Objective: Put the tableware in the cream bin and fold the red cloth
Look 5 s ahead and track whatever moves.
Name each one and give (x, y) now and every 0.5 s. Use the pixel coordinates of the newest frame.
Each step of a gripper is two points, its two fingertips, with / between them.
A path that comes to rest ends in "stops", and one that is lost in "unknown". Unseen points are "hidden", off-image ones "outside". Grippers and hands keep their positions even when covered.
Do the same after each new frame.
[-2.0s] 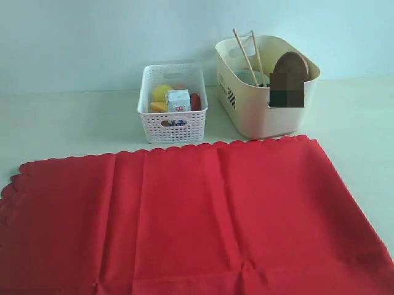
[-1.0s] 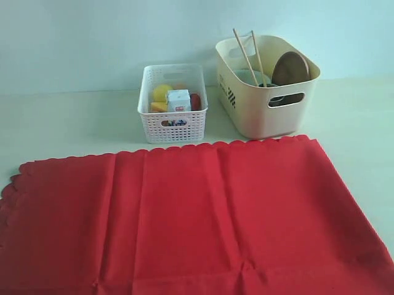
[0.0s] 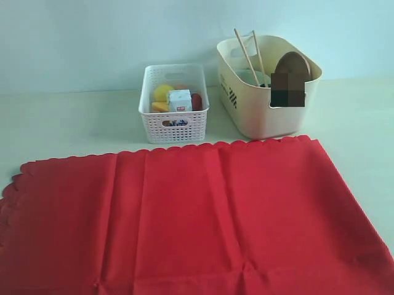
red scalloped cloth: (193, 221) (193, 221) (193, 221) (193, 221) (192, 221) (192, 221) (190, 220) (182, 216) (191, 217) (228, 212) (249, 211)
robot's left gripper: outside outside outside/(9, 234) outside/(36, 235) (10, 244)/(53, 231) outside/(41, 234) (23, 240)/(25, 240) (33, 174)/(34, 174) (142, 114)/(143, 113) (317, 98)/(319, 98) (378, 146)/(380, 146)

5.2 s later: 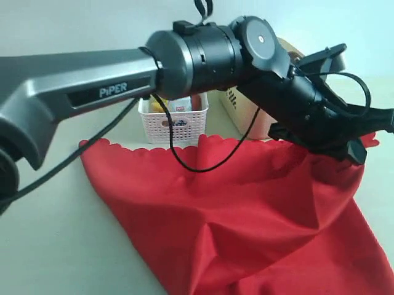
red scalloped cloth: (249, 212) (252, 213) (252, 214) (252, 214) (252, 214) (253, 214) (254, 214) (258, 214) (276, 217) (286, 223) (281, 220)
robot's left gripper: (390, 165)/(393, 165) (376, 202)/outside (301, 152)/(378, 178) (169, 136)/(229, 155) (117, 185)/(173, 186) (123, 205)/(176, 199) (151, 198)/(154, 197) (163, 157)/(164, 157) (250, 136)/(251, 136) (305, 205)/(306, 206) (283, 188)/(347, 214)

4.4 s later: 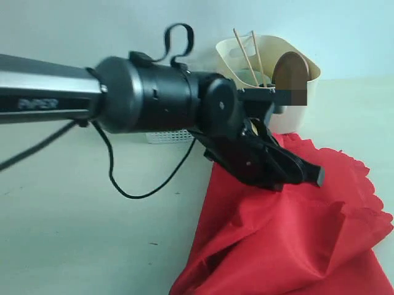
red scalloped cloth: (288, 223) (282, 220) (278, 219) (278, 219) (278, 219) (277, 219) (276, 219) (310, 215) (362, 203) (386, 175) (385, 142)
robot's left gripper: (303, 191)/(304, 191) (285, 201)/(345, 224) (246, 141)/(308, 176) (115, 52)/(195, 82) outside outside stops
robot's right gripper: outside outside outside (343, 210)/(379, 202) (335, 218)/(383, 219) (329, 233)/(374, 240) (346, 242)/(353, 242) (377, 233)/(383, 233) outside outside outside

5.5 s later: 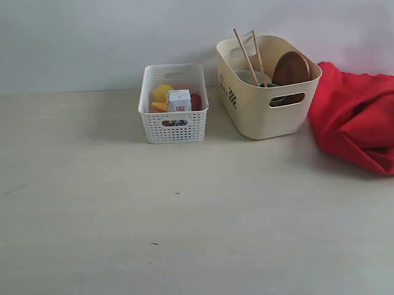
robot's left gripper: outside outside outside outside (3, 146)/(4, 146) (39, 155)/(46, 163) (54, 209)/(60, 217) (6, 192)/(12, 193) outside outside outside

